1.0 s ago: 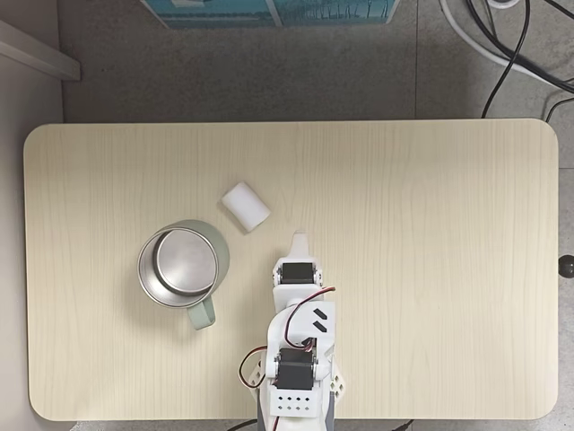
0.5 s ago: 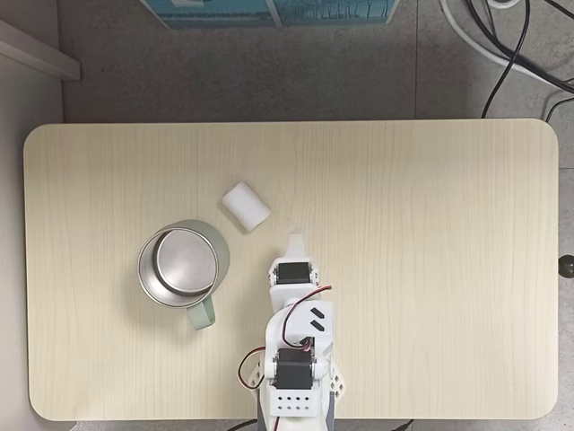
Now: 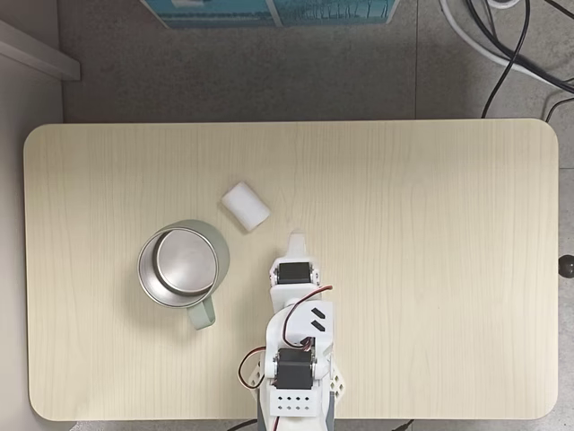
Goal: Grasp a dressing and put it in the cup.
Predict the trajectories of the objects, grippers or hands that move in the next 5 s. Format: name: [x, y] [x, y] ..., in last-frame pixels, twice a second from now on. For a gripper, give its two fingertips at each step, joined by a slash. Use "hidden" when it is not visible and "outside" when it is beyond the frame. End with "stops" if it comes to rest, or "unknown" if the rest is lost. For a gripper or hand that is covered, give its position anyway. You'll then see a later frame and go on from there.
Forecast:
white robot gripper: [297, 234]/[298, 231] [297, 232]/[304, 234] [282, 202]/[317, 216] [265, 199]/[306, 209] [247, 204]/[287, 205] [229, 208]/[269, 201] [230, 215]/[266, 207] [232, 214]/[262, 205] [234, 204]/[260, 195] [223, 193]/[250, 184] [184, 240]/[207, 226]

